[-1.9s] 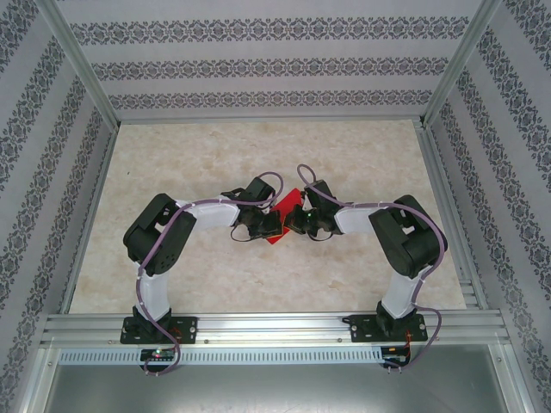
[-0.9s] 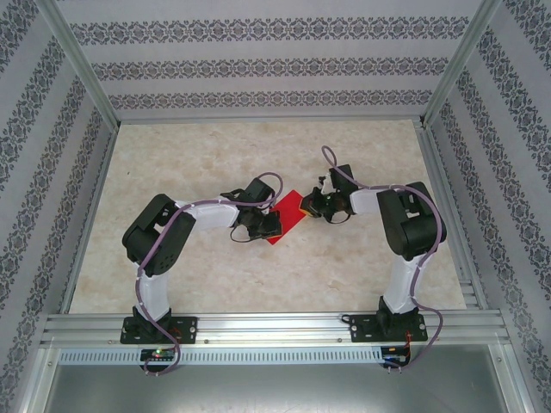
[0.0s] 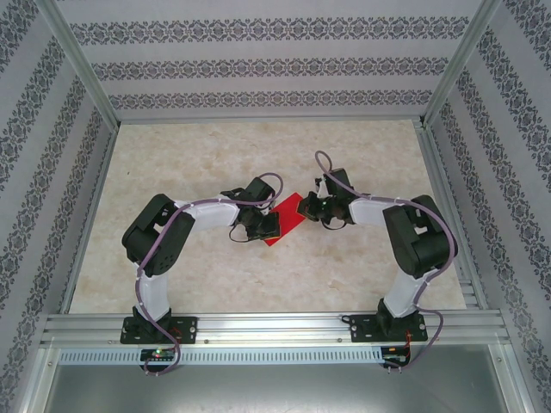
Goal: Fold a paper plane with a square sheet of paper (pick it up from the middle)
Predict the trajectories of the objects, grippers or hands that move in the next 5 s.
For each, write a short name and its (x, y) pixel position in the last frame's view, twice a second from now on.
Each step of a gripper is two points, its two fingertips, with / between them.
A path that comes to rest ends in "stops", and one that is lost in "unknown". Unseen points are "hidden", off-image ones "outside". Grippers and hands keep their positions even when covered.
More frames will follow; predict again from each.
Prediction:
robot's left gripper: (277, 237)/(277, 237) (285, 229)/(285, 229) (289, 229)/(289, 229) (279, 234)/(279, 234) (273, 239)/(273, 239) (268, 243)/(268, 243) (266, 245)/(266, 245) (239, 215)/(246, 212) (200, 213)/(219, 198) (196, 213)/(220, 198) (207, 212)/(230, 199)
robot's right gripper: (298, 211)/(298, 211) (295, 216)/(295, 216) (294, 215)/(295, 216) (294, 216)/(294, 216) (294, 217)/(294, 217) (294, 217)/(294, 217) (294, 216)/(294, 216) (281, 201)/(285, 202) (256, 218)/(260, 218) (263, 241)/(266, 241) (276, 213)/(288, 215)

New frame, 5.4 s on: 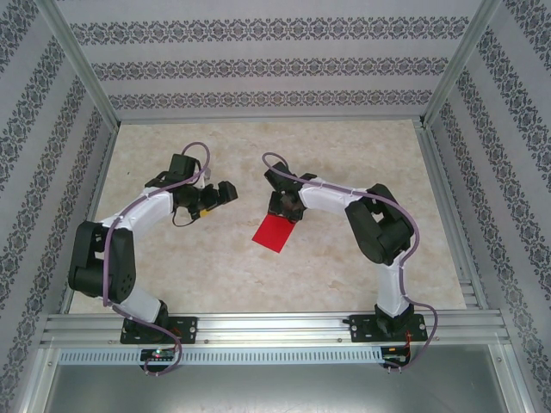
robot's left gripper: (212, 211)/(235, 198) (221, 226)/(244, 215) (237, 236)/(259, 226) (245, 244)/(266, 235) (247, 247)/(267, 239) (251, 244)/(269, 236) (255, 239)/(272, 232) (265, 234)/(280, 226) (269, 234)/(283, 227) (270, 233)/(280, 228) (271, 232)/(278, 229)
robot's right gripper: (274, 212)/(285, 215) (267, 207)/(277, 209) (271, 203)/(281, 204) (275, 208)/(285, 210) (276, 208)/(285, 210) (276, 208)/(284, 210) (276, 208)/(284, 210) (277, 208)/(284, 211) (277, 208)/(284, 210) (274, 210)/(282, 213) (281, 213)/(288, 216)

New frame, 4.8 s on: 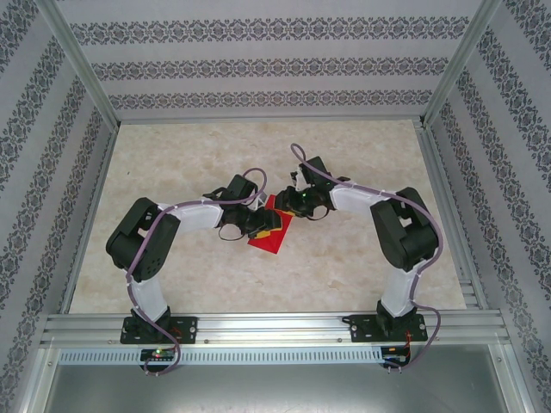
robot's right gripper: (275, 207)/(283, 211) (282, 221)/(289, 224) (280, 225)/(283, 226) (283, 227)/(283, 228) stops

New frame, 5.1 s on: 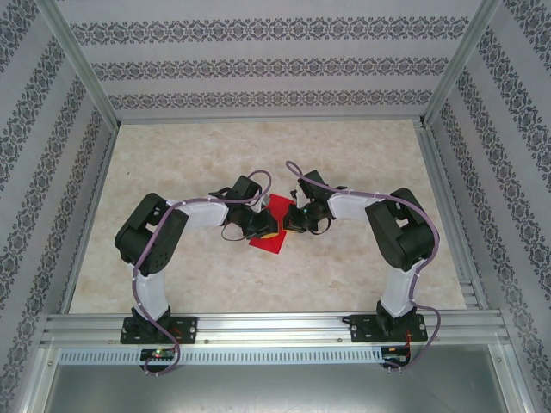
robot's left gripper: (275, 235)/(277, 234) (275, 235)/(277, 234) (275, 235)/(277, 234) (275, 236)/(277, 235) (274, 237)/(276, 236) (273, 237)/(275, 237) (273, 237)/(274, 237) (273, 237)/(274, 237) (273, 228)/(274, 227) (270, 231)/(271, 231) (262, 219)/(264, 218)

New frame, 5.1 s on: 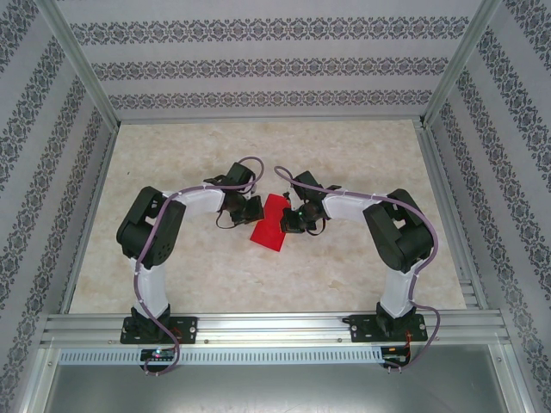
robot's left gripper: (259, 219)/(261, 219) (262, 210)/(264, 210) (267, 227)/(268, 227) (262, 223)/(263, 223) (256, 216)/(258, 216) (267, 226)/(268, 225) stops
robot's right gripper: (284, 232)/(284, 232) (284, 232)/(284, 232) (284, 233)/(284, 233) (284, 233)/(285, 233) (284, 233)/(285, 233) (284, 233)/(284, 233) (285, 229)/(286, 229) (273, 241)/(273, 241) (273, 244)/(274, 244) (274, 246)/(275, 246) (281, 254)/(281, 254)

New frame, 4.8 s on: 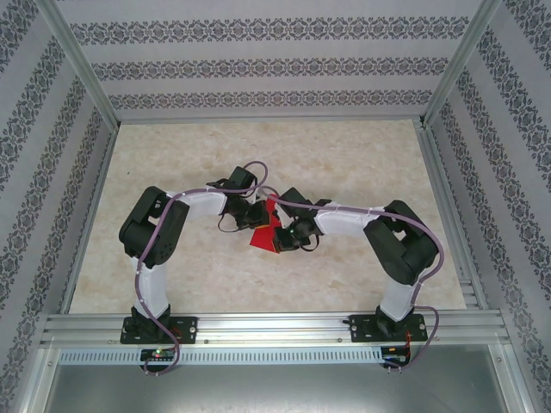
robot's left gripper: (267, 226)/(267, 226) (267, 226)/(268, 225) (267, 226)/(268, 226) (267, 226)/(268, 226) (268, 226)/(268, 226) (268, 226)/(268, 226) (270, 231)/(270, 230) (274, 236)/(274, 236) (273, 236)/(273, 235) (267, 228)/(267, 228) (261, 218)/(261, 218)
robot's right gripper: (277, 250)/(277, 250) (276, 245)/(277, 245) (271, 242)/(271, 242) (280, 252)/(280, 252) (271, 239)/(271, 239) (278, 247)/(278, 247) stops

